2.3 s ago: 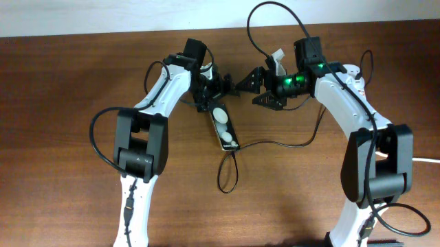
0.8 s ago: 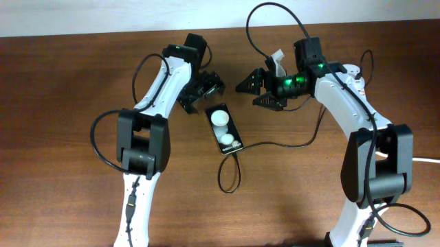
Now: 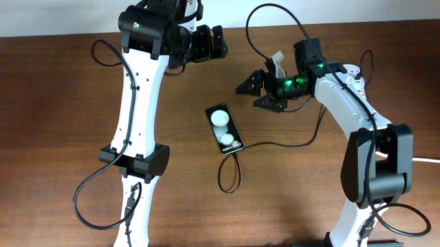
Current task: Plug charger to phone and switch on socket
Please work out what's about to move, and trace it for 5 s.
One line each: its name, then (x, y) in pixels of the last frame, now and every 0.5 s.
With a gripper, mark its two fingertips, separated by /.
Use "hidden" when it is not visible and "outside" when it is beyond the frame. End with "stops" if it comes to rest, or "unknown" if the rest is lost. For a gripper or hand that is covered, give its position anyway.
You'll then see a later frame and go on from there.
robot's right gripper: (237, 91)/(253, 103) (269, 89)/(288, 105) (338, 84)/(349, 99) (389, 45)/(414, 59) (375, 61)/(393, 76) (353, 71)/(373, 84) (341, 75)/(363, 88) (341, 77)/(362, 91) (338, 77)/(360, 90) (339, 80)/(362, 92) (335, 79)/(357, 91)

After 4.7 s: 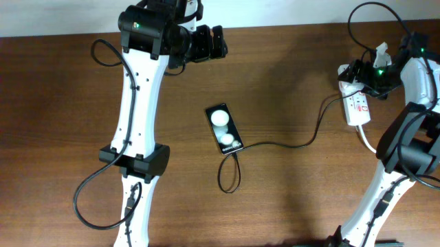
robot's left gripper: (193, 58)/(226, 50) (193, 58)/(226, 50) (193, 58)/(226, 50) (193, 58)/(226, 50) (193, 58)/(226, 50) (193, 58)/(226, 50) (193, 58)/(226, 50) (170, 63)/(203, 58) (114, 129)/(151, 118) (107, 157)/(140, 144) (101, 156)/(132, 146)
robot's right gripper: (338, 78)/(360, 90) (335, 81)/(357, 93) (365, 70)/(388, 84) (379, 91)/(408, 107) (376, 98)/(405, 113) stops

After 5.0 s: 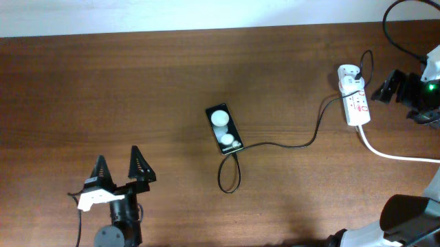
robot's left gripper: (101, 156)/(132, 146) (110, 162)/(144, 153) (95, 166)/(129, 153) (103, 160)/(140, 155) (107, 158)/(144, 156) stops
robot's right gripper: (373, 96)/(407, 114) (373, 96)/(407, 114) (373, 96)/(407, 114) (373, 96)/(407, 114) (373, 96)/(407, 114) (391, 48)/(429, 61) (329, 111)/(368, 108) (314, 137)/(351, 132) (307, 149)/(342, 146) stops

